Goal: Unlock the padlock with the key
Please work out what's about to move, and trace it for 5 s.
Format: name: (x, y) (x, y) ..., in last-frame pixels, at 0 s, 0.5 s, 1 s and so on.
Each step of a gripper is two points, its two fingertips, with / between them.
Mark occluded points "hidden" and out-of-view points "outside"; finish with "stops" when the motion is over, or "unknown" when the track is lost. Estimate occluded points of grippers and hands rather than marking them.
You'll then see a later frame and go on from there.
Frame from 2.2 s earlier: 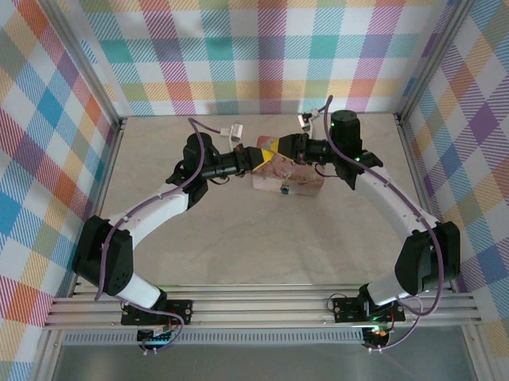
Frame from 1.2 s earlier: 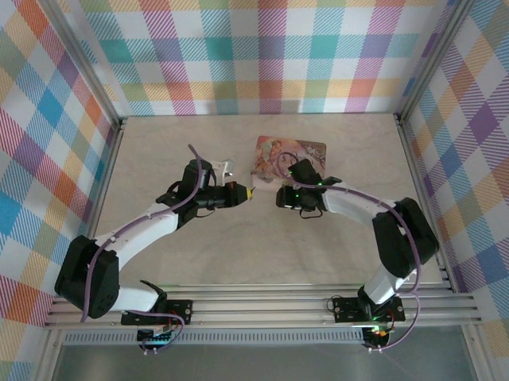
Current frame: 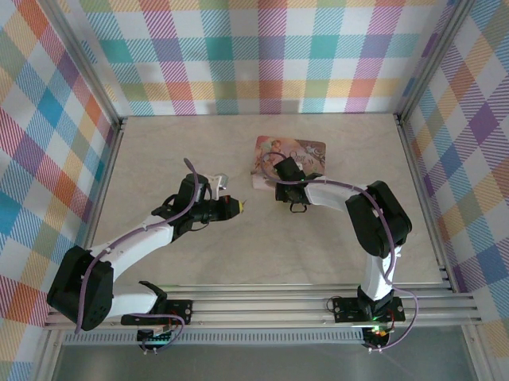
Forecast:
robot's right gripper: (282, 192)/(294, 192) (280, 188)/(292, 188) (282, 186)/(287, 186) (280, 189)/(285, 189) (278, 191)/(280, 191) (281, 194)/(282, 194) (286, 194)/(297, 195) (280, 190)/(295, 191) (283, 189)/(295, 190) (285, 187)/(292, 187) (283, 190)/(289, 189)

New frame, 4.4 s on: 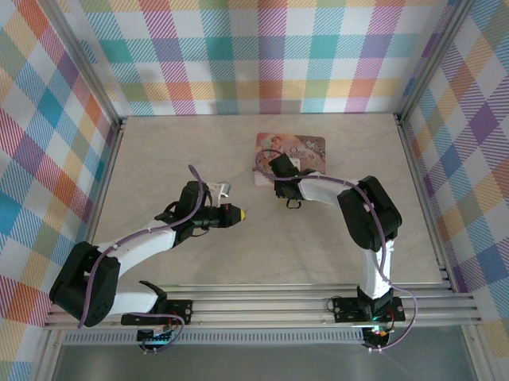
small silver key: (246, 211) (250, 209) (254, 207) (261, 204) (269, 194) (274, 188) (276, 185) stops
robot's left gripper: (243, 215)/(243, 215) (244, 214)/(244, 214) (247, 207)/(247, 207) (259, 207)/(259, 207) (266, 199)/(266, 199) (271, 191)/(271, 191) (272, 189)/(272, 189) stops
robot's right gripper: (285, 187)/(292, 187) (283, 189)/(289, 189) (282, 190)/(288, 191) (279, 187)/(284, 190) (277, 179)/(281, 182) stops

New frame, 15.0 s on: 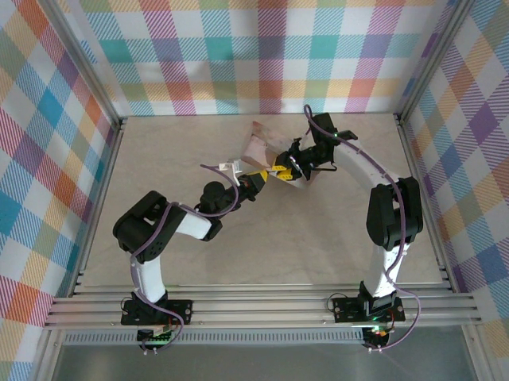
small blue padlock: (275, 173) (275, 173) (275, 173) (277, 176) (278, 179) (279, 181) stops
small silver key: (268, 170) (272, 173) (274, 176) (275, 179) (277, 182) (278, 183) stops
robot's left gripper: (266, 173)/(266, 173) (267, 175)/(267, 175) (272, 179)/(272, 179) (273, 183)/(273, 183) (273, 184)/(273, 184) (273, 186)/(273, 186) (274, 187)/(274, 187) (275, 186)/(275, 186) (277, 184)/(277, 184) (280, 181)/(280, 181) (282, 181)/(282, 181)
robot's right gripper: (272, 170)/(276, 175) (272, 170)/(276, 174) (272, 169)/(276, 174) (274, 174)/(278, 178) (275, 177)/(279, 181) (277, 180)/(281, 184) (278, 182)/(282, 185) (278, 181)/(282, 184) (278, 180)/(283, 183) stops

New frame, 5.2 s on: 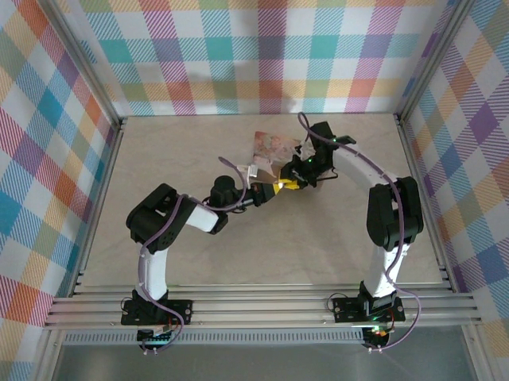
small blue padlock: (282, 184) (279, 194) (276, 198) (276, 198) (276, 198) (276, 197) (277, 196) (278, 195) (278, 195) stops
small silver key: (281, 185) (277, 195) (275, 200) (275, 200) (275, 200) (275, 199) (274, 198) (275, 198) hidden hidden (272, 198)
robot's left gripper: (279, 187)/(279, 187) (276, 199)/(276, 199) (275, 202)/(275, 202) (273, 202)/(273, 202) (272, 203)/(272, 203) (271, 201)/(272, 201) (272, 200)/(272, 200) (275, 200)/(275, 200) (272, 199)/(278, 202) (255, 198)/(262, 196) (264, 194)/(267, 191)
robot's right gripper: (279, 183)/(283, 186) (276, 195)/(280, 197) (271, 197)/(278, 199) (268, 194)/(279, 201) (271, 193)/(282, 201) (269, 192)/(280, 198) (269, 192)/(277, 196) (273, 192)/(276, 194) stops

